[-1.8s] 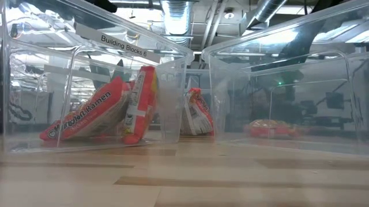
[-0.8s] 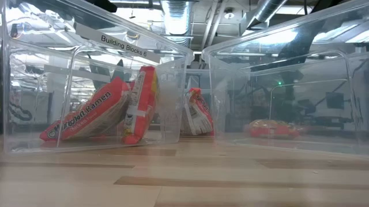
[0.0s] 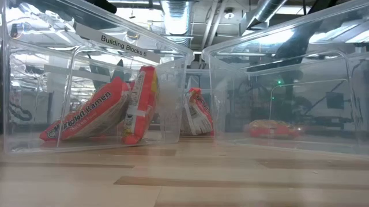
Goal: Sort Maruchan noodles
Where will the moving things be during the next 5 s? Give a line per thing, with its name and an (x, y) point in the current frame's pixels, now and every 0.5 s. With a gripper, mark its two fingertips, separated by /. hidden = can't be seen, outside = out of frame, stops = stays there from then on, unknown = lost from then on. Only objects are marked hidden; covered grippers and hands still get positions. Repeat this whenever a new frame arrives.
orange Maruchan ramen packet: (281, 129) (281, 129) (281, 129) (280, 128) (271, 116) (261, 103) (246, 50) (268, 17) (303, 45) (322, 108) (322, 108)
robot's left gripper: (120, 22)/(116, 10) (120, 22)/(116, 10) (120, 23)/(116, 12) (120, 23)/(116, 12) (120, 23)/(116, 12) (120, 23)/(116, 12) (120, 23)/(116, 12) (120, 23)/(116, 12) (122, 31)/(119, 22) (124, 26)/(121, 15) (123, 22)/(121, 11)
robot's right gripper: (278, 130)/(278, 130) (279, 132)/(279, 132) (278, 131)/(278, 131) (277, 132)/(278, 132) (270, 116)/(270, 116) (261, 94)/(261, 94) (245, 46)/(245, 46) outside (302, 21)/(301, 24) (266, 14)/(265, 24) (261, 75)/(271, 81)

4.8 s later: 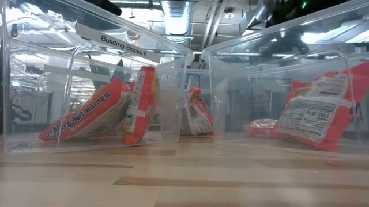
orange Maruchan ramen packet: (322, 108) (322, 108) (321, 108) (321, 109) (321, 109) (321, 109) (321, 109) (321, 109) (330, 114) stops
orange Maruchan ramen packet: (270, 129) (270, 129) (268, 128) (265, 126) (266, 109) (253, 56) (265, 6) (270, 39) (263, 121) stops
robot's left gripper: (123, 23)/(121, 11) (123, 23)/(121, 11) (123, 23)/(120, 12) (123, 24)/(120, 13) (123, 24)/(120, 13) (123, 24)/(121, 14) (123, 24)/(121, 14) (123, 24)/(121, 14) (123, 25)/(121, 15) (115, 25)/(113, 17) (102, 19)/(98, 9)
robot's right gripper: (253, 49)/(260, 56) (266, 99)/(278, 105) (262, 123)/(274, 128) (273, 130)/(274, 130) (268, 94)/(268, 94) (256, 42)/(256, 42) outside (272, 11)/(272, 14) (265, 24)/(265, 27) (256, 43)/(257, 45) (237, 33)/(238, 35)

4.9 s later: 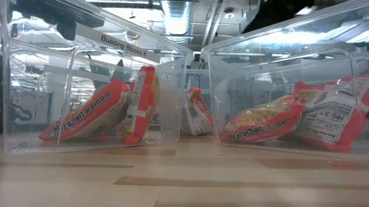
orange Maruchan ramen packet: (88, 117) (88, 117) (88, 117) (88, 117) (88, 117) (88, 117) (88, 117) (87, 117) (84, 112) (81, 108) (79, 107)
robot's left gripper: (104, 20)/(100, 11) (99, 11)/outside (99, 12)/(93, 1) (99, 12)/(93, 1) (99, 32)/(98, 20) (84, 75)/(93, 73) (78, 105)/(87, 106) (74, 117)/(84, 118) (78, 123)/(84, 123) (87, 112)/(87, 112) (90, 83)/(90, 83)
robot's right gripper: (244, 35)/(245, 37) (238, 40)/(238, 41) (242, 34)/(242, 36) (242, 35)/(242, 36) (242, 36)/(242, 37) (242, 36)/(242, 38) (240, 42)/(241, 43) (236, 47)/(236, 48) stops

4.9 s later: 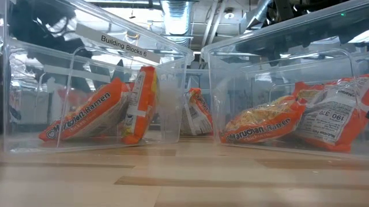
orange Maruchan ramen packet: (79, 105) (78, 114) (77, 123) (77, 124) (76, 124) (77, 124) (83, 113) (92, 86) (107, 12) (103, 11) (98, 10)
robot's left gripper: (89, 89)/(89, 89) (104, 51)/(104, 51) (100, 58)/(100, 58) (89, 90)/(95, 87) (80, 115)/(91, 116) (79, 126)/(85, 126) (89, 109)/(89, 109) (100, 71)/(100, 71) (110, 2)/(110, 2) outside outside

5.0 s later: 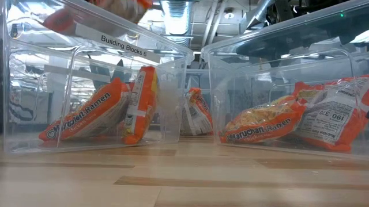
orange Maruchan ramen packet: (98, 10) (82, 48) (66, 86) (56, 108) stops
robot's left gripper: outside outside (101, 23)/(103, 20) (92, 54)/(97, 52) (106, 51)/(107, 44) (99, 92)/(104, 85) (96, 118)/(102, 111) (100, 127)/(106, 120) (104, 125)/(104, 124) (114, 104)/(114, 104) (106, 104)/(107, 103)

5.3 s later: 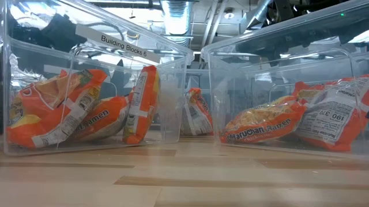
orange Maruchan ramen packet: hidden hidden hidden (118, 93) (122, 35) (118, 14) (121, 66) (117, 69) (113, 71) stops
robot's left gripper: (108, 112)/(111, 107) (104, 128)/(109, 124) (113, 119)/(113, 119) (116, 77)/(116, 77) (110, 17)/(110, 17) outside (124, 19)/(122, 15) (124, 16)/(121, 9) (119, 30)/(118, 23) (113, 19)/(106, 6) (113, 18)/(106, 6)
robot's right gripper: (237, 48)/(237, 49) (237, 48)/(237, 49) (237, 48)/(237, 49) (237, 48)/(237, 50) (237, 48)/(237, 50) (237, 48)/(237, 49) (237, 48)/(237, 49) (236, 43)/(236, 44) outside outside outside

